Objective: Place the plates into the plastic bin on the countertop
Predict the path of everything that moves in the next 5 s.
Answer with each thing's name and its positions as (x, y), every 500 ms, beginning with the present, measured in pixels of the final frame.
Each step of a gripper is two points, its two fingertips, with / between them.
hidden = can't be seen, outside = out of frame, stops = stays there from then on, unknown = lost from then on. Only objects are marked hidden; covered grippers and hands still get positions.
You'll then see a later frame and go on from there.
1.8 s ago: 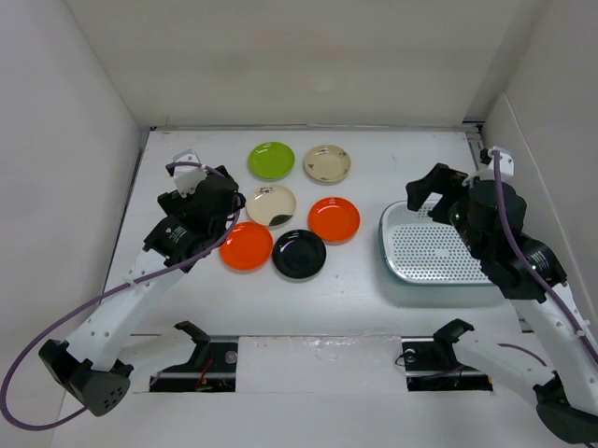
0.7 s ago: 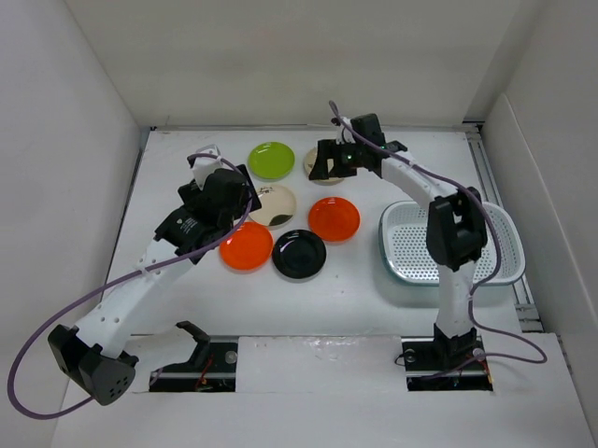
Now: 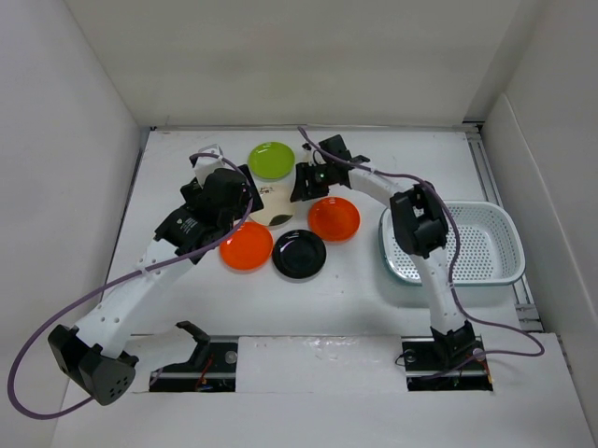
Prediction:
cream plate with dark patch: (271, 205) (272, 204) (282, 187) (367, 177) (410, 207) (420, 235) (424, 249) stops
robot's left gripper: (216, 205)/(252, 194) (216, 205)/(252, 193) (215, 205)/(252, 193) (216, 204)/(253, 192) (223, 206)/(259, 195) (225, 207)/(261, 196) (239, 204)/(273, 193) (286, 186)/(315, 176) (298, 180)/(320, 170) (308, 175)/(317, 171) (317, 171)/(318, 171)
robot's right gripper: (292, 200)/(302, 199) (291, 200)/(294, 200) (299, 194)/(299, 194) (389, 167)/(389, 167) (448, 216)/(448, 216) (443, 231)/(449, 237) (427, 222)/(448, 244) (416, 202)/(440, 214) (395, 203)/(417, 209) (395, 202)/(417, 207) (396, 198)/(417, 204)

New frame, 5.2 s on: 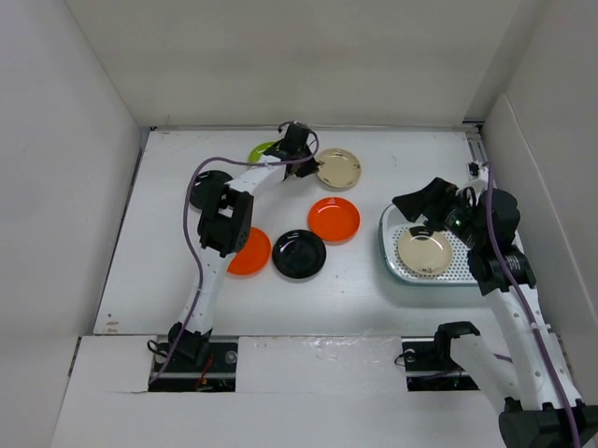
beige floral plate: (337, 168) (333, 164) (334, 183) (347, 204) (390, 226) (425, 244) (425, 243) (421, 246) stops
robot's left gripper: (317, 170)/(317, 169) (307, 159)/(308, 159) (308, 180)/(309, 180) (294, 199)/(319, 192) (266, 190)/(296, 178) (265, 192)/(295, 180) (269, 192)/(298, 180) (273, 196)/(302, 185) (280, 202)/(309, 194) (285, 198)/(314, 192) (297, 210)/(320, 207)
robot's right gripper: (394, 198)/(416, 204) (386, 191)/(407, 197) (355, 197)/(370, 200) (359, 192)/(360, 192) (436, 213)/(438, 215) (441, 252)/(442, 254) (439, 249)/(440, 251) (433, 230)/(449, 257) (429, 229)/(449, 255) (432, 226)/(453, 252) (403, 208)/(427, 226)

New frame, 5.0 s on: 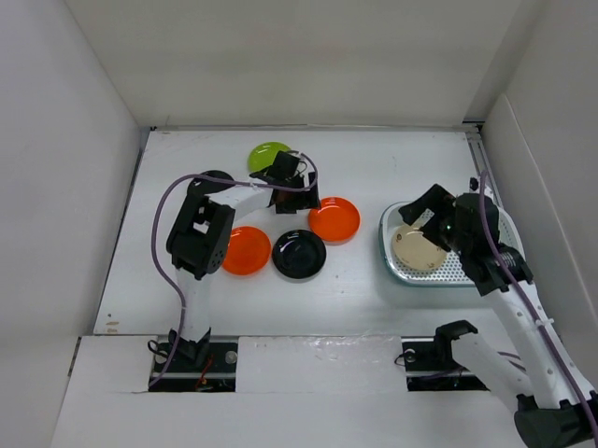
orange plate: (334, 219) (333, 218) (328, 203) (337, 195) (346, 216) (380, 203) (424, 224) (423, 245) stops
robot's left gripper: (297, 210)/(320, 208) (315, 211)/(316, 210) (307, 192)/(308, 192) (311, 187)/(312, 187) (324, 205)/(325, 205) (293, 201)/(321, 195) (278, 195)/(307, 186) (279, 198)/(307, 189) (275, 205)/(304, 195) (262, 202)/(287, 184) (267, 189)/(286, 168)
robot's right gripper: (402, 208)/(427, 226) (395, 208)/(418, 220) (379, 214)/(401, 222) (364, 209)/(383, 213) (361, 212)/(367, 214) (394, 203)/(395, 204) (443, 232)/(444, 233) (436, 235)/(446, 255) (439, 225)/(452, 254) (428, 211)/(445, 232) (404, 214)/(424, 223)

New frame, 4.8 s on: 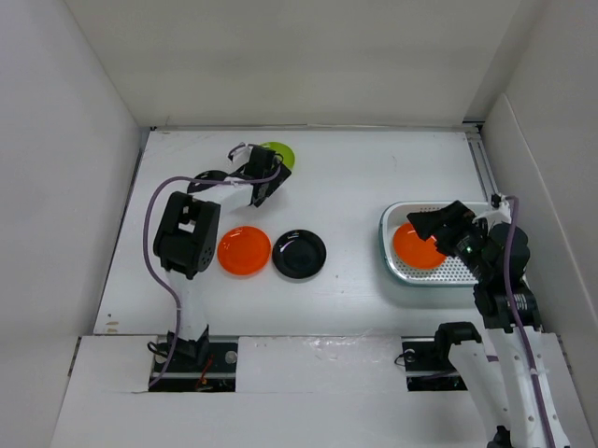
green plate: (271, 160) (271, 160) (277, 155) (286, 155) (298, 167) (320, 189) (339, 209) (354, 207) (401, 220) (427, 238) (422, 245)
robot's left gripper: (265, 195)/(285, 175) (269, 184)/(284, 163) (271, 176)/(276, 168) (273, 171)/(273, 170) (278, 173)/(279, 172) (299, 184)/(300, 184) (312, 213)/(313, 213) (301, 207)/(317, 203) (254, 196)/(280, 183) (253, 197)/(279, 184) (262, 207)/(290, 195)
robot's right gripper: (410, 213)/(429, 225) (401, 214)/(421, 223) (399, 215)/(419, 222) (399, 214)/(419, 222) (399, 211)/(418, 218) (383, 202)/(400, 208) (357, 204)/(370, 207) (360, 204)/(361, 204) (439, 221)/(440, 223) (438, 246)/(440, 249) (435, 227)/(449, 255)

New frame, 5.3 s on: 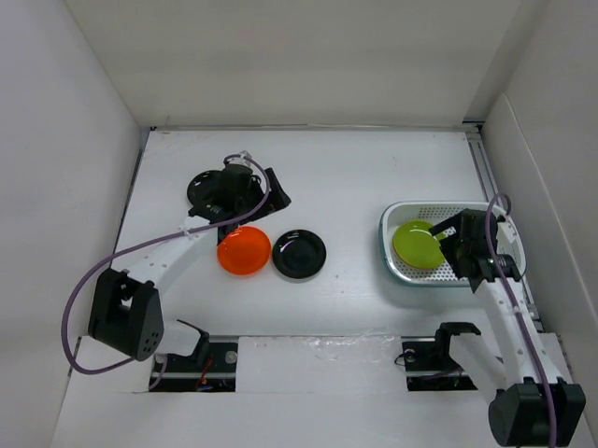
black plate: (299, 254) (299, 254) (299, 254) (301, 252) (309, 244) (357, 190) (425, 205) (422, 225) (421, 242) stops
orange plate: (244, 250) (244, 250) (244, 250) (242, 250) (233, 249) stops
robot's left gripper: (261, 211)/(289, 200) (240, 201)/(268, 183) (216, 200)/(246, 181) (214, 201)/(246, 185) (214, 201)/(246, 185) (214, 201)/(246, 185) (215, 201)/(247, 185) (215, 201)/(247, 185) (213, 200)/(245, 184) (185, 198)/(212, 174) (173, 193)/(201, 170)
robot's right gripper: (434, 230)/(451, 258) (377, 197)/(402, 207) (305, 224)/(330, 219) (312, 241)/(323, 239) (321, 240)/(321, 240) (378, 194)/(378, 194) (455, 226)/(455, 226) (444, 237)/(445, 238) (433, 224)/(448, 244) (320, 212)/(342, 213) (258, 234)/(278, 235)

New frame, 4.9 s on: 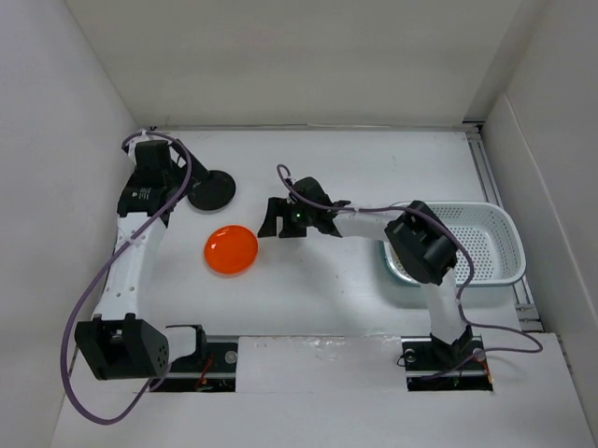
orange plate: (231, 249) (231, 249) (244, 248) (357, 223) (429, 220) (426, 235) (421, 239) stops
black plate: (211, 189) (211, 189) (211, 189) (211, 189) (211, 189) (211, 189) (211, 189) (211, 189) (211, 189) (217, 183) (243, 178)
robot's left gripper: (173, 193)/(201, 170) (176, 197)/(205, 176) (175, 195)/(204, 174) (180, 193)/(209, 172) (188, 193)/(216, 174) (187, 193)/(215, 174) (185, 195)/(212, 175) (198, 235)/(215, 208) (201, 217)/(212, 190) (209, 204)/(210, 202) (227, 193)/(227, 192)
robot's right gripper: (260, 234)/(280, 235) (246, 238)/(255, 240) (266, 241)/(266, 241) (390, 199)/(390, 199) (451, 236)/(451, 236) (442, 241)/(446, 246) (437, 228)/(453, 251) (407, 217)/(429, 230) (373, 226)/(395, 223) (370, 222)/(393, 220) (367, 216)/(390, 213)

